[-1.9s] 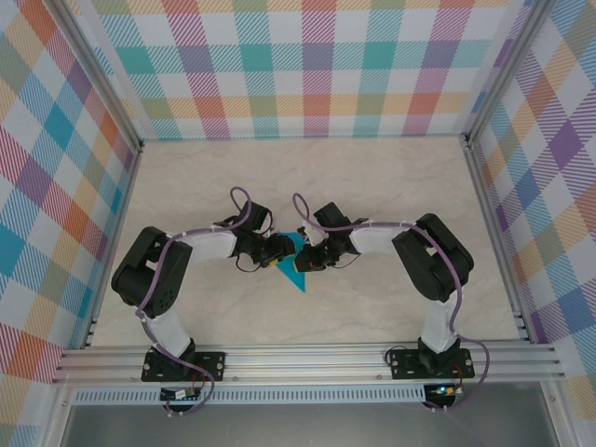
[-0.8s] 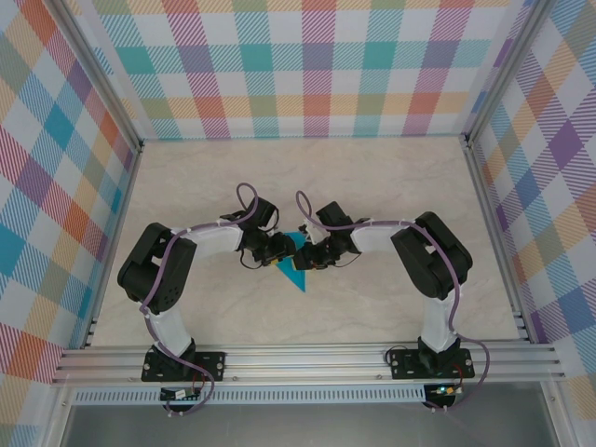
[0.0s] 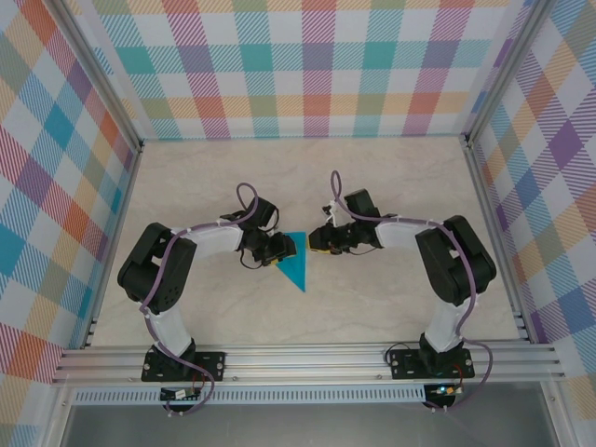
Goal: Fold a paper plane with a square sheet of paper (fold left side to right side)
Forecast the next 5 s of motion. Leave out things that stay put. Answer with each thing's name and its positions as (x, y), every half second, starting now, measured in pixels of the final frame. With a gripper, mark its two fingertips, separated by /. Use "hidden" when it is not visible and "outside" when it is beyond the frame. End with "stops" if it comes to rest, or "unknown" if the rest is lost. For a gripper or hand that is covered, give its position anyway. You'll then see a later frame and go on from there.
robot's right gripper: (306, 247)/(311, 248) (300, 248)/(305, 251) (297, 251)/(302, 253) (300, 254)/(300, 254) (305, 257)/(305, 257) stops

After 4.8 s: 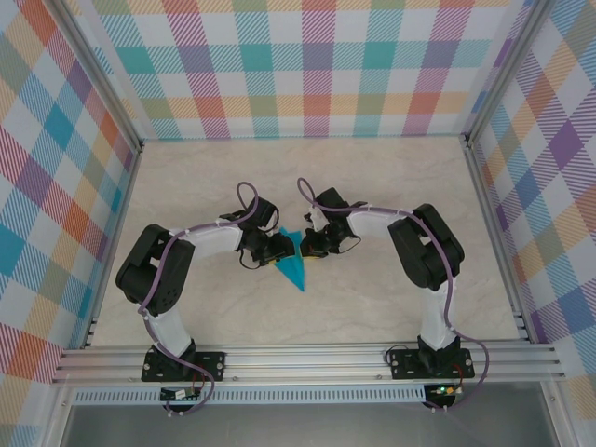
robot's left gripper: (279, 260)/(291, 256) (278, 260)/(291, 256) (278, 260)/(291, 256) (278, 260)/(291, 256) (279, 260)/(291, 256) (278, 252)/(290, 248) (293, 249)/(298, 247) (290, 251)/(294, 249) (287, 254)/(291, 252) (281, 249)/(286, 246) (281, 258)/(283, 257)

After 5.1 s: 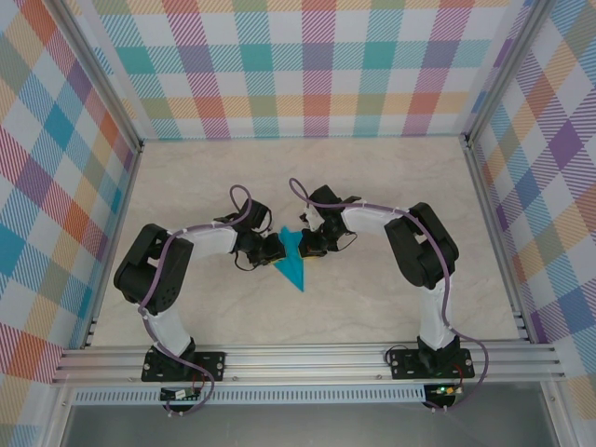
robot's left gripper: (280, 258)/(283, 257) (280, 258)/(283, 257) (280, 258)/(283, 257) (281, 258)/(283, 258) (281, 258)/(283, 258) (281, 258)/(283, 258) (278, 258)/(283, 256) (292, 245)/(293, 244) (293, 249)/(294, 248) stops

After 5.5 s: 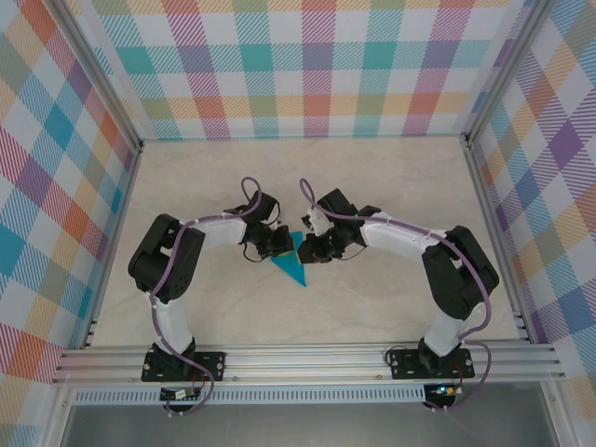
robot's right gripper: (299, 261)/(302, 261) (295, 275)/(298, 275) (298, 278)/(301, 278) (298, 280)/(301, 280) (298, 281)/(301, 281) (303, 286)/(305, 285) (295, 277)/(297, 276) (297, 285)/(300, 285) (298, 286)/(301, 286) (301, 290)/(303, 290) (313, 300)/(315, 300)

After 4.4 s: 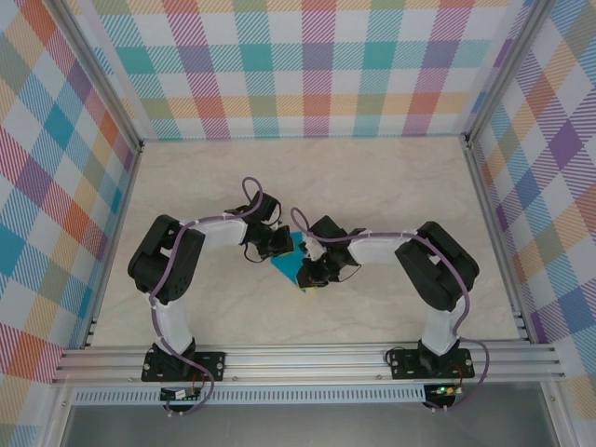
robot's left gripper: (290, 251)/(290, 251) (290, 251)/(291, 251) (290, 251)/(290, 251) (289, 251)/(290, 251) (287, 249)/(288, 249) (282, 242)/(283, 241) (269, 226)/(270, 225) (267, 217)/(268, 216) (298, 257)/(298, 257) (300, 261)/(300, 261) (298, 266)/(298, 266)
robot's right gripper: (299, 288)/(302, 288) (313, 302)/(315, 302) (298, 280)/(298, 280) (303, 286)/(303, 286) stops

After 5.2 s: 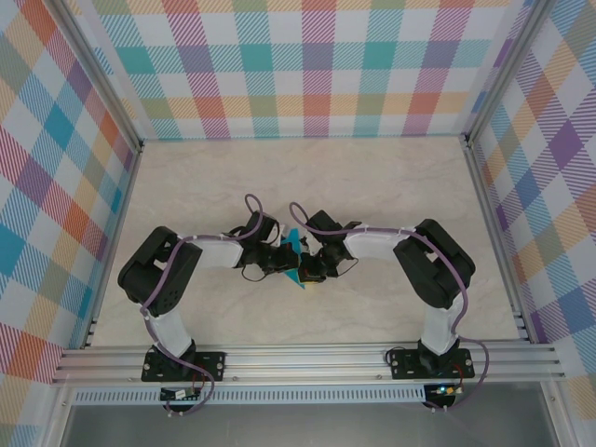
blue paper sheet: (285, 253) (286, 253) (287, 253) (287, 253) (288, 253) (289, 252) (289, 252) (289, 249) (292, 230) (299, 193) (311, 196)
robot's left gripper: (298, 265)/(298, 265) (297, 262)/(298, 262) (289, 241)/(290, 240) (285, 232)/(286, 232) (271, 212)/(275, 209) (265, 235)/(273, 229) (278, 246)/(286, 241) (292, 240)/(295, 238) (294, 216)/(295, 216) (299, 176)/(299, 175) (311, 179)/(312, 178)
robot's right gripper: (302, 283)/(302, 283) (302, 284)/(302, 284) (302, 283)/(302, 283) (302, 284)/(302, 284) (301, 283)/(302, 283) (308, 261)/(324, 261) (318, 267)/(336, 267) (320, 270)/(340, 270) (327, 249)/(343, 258) (319, 226)/(325, 230) (309, 221)/(312, 225)

